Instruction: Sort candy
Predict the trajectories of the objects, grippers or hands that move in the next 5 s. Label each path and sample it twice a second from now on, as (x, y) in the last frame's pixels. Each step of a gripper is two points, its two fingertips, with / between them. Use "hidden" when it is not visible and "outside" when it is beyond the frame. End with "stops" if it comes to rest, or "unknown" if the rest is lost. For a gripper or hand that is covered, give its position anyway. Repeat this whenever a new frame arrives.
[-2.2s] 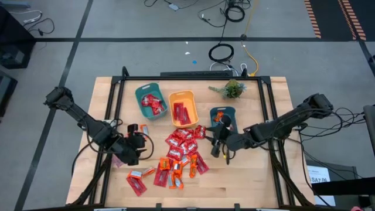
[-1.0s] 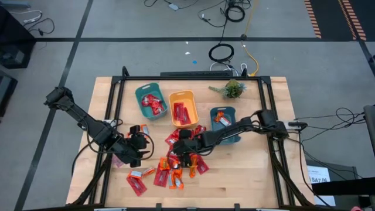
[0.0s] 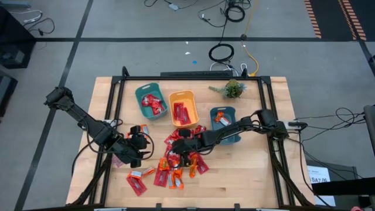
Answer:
red candy packet: (173, 154) (166, 135) (160, 112) (161, 108) (174, 114) (183, 119) stops
robot's right gripper: (176, 149)/(176, 149) (172, 134)/(172, 134) (165, 104)/(165, 104) (152, 100)/(152, 100) (160, 102)/(160, 102) (166, 107)/(166, 107) (177, 105)/(177, 105) (193, 104)/(193, 104) (195, 98)/(195, 98) (198, 90)/(200, 86) (195, 92)/(199, 87)

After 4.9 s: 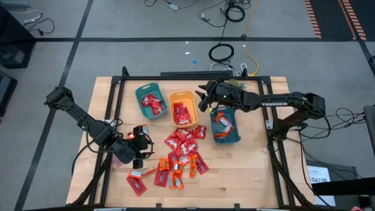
red candy packet: (183, 119) (183, 119) (183, 119) (183, 119) (183, 119) (183, 118) (183, 111) (173, 100) (158, 94) (151, 96) (152, 101)
robot's right gripper: (195, 91)/(198, 87) (193, 93)/(200, 84) (184, 103)/(189, 93) (186, 114)/(188, 105) (186, 118)/(188, 110) (187, 115)/(187, 114) (185, 108)/(185, 108) (179, 98)/(179, 98) (165, 91)/(165, 91) (155, 96)/(155, 96) (155, 96)/(155, 96)

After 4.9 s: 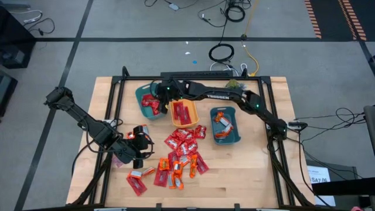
red candy packet: (151, 100) (156, 106) stops
robot's right gripper: (155, 96)/(155, 96) (157, 91)/(158, 90) (159, 91)/(160, 89) (168, 106)/(169, 103) (177, 124)/(179, 117) (193, 146)/(195, 139) (205, 146)/(207, 140) (201, 151)/(205, 141) stops

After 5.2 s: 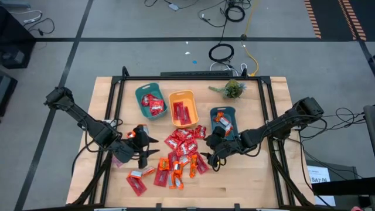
robot's left gripper: (159, 141)/(160, 150) (161, 139)/(163, 147) (161, 137)/(164, 145) (161, 135)/(164, 149) (157, 133)/(163, 144) (143, 125)/(154, 129) (138, 128)/(150, 131) (141, 129)/(152, 132) (143, 130)/(149, 132) (143, 131)/(147, 133) (162, 127)/(164, 130)

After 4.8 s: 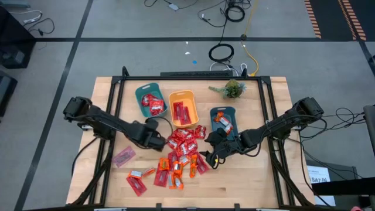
orange and white candy bar: hidden (187, 124) (216, 116) (220, 114) (221, 119) (219, 127) stops
robot's left gripper: (151, 130)/(154, 132) (184, 123)/(186, 127) (213, 117)/(214, 120) (222, 113)/(223, 117) (219, 110)/(222, 117) (199, 104)/(203, 112) (162, 117)/(167, 124) (138, 126)/(143, 132) (132, 128)/(138, 133) (131, 131)/(136, 137) (128, 130)/(134, 136)
robot's right gripper: (199, 152)/(205, 141) (205, 168)/(207, 156) (207, 173)/(209, 160) (208, 175)/(209, 162) (207, 175)/(208, 162) (207, 175)/(208, 162) (206, 173)/(208, 160) (205, 170)/(206, 157) (204, 169)/(206, 156) stops

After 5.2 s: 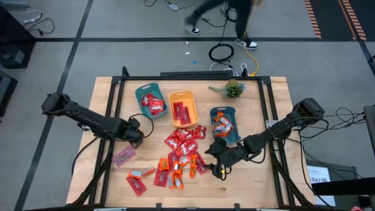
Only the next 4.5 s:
small orange candy packet: hidden hidden hidden hidden (193, 116) (219, 116) (223, 119) stops
robot's left gripper: (129, 131)/(135, 137) (130, 133)/(135, 138) (137, 135)/(141, 138) (161, 130)/(164, 133) (191, 114)/(194, 118) (221, 108)/(223, 113) (222, 111)/(225, 117) (213, 106)/(217, 114) (187, 116)/(190, 127) (157, 131)/(160, 141)

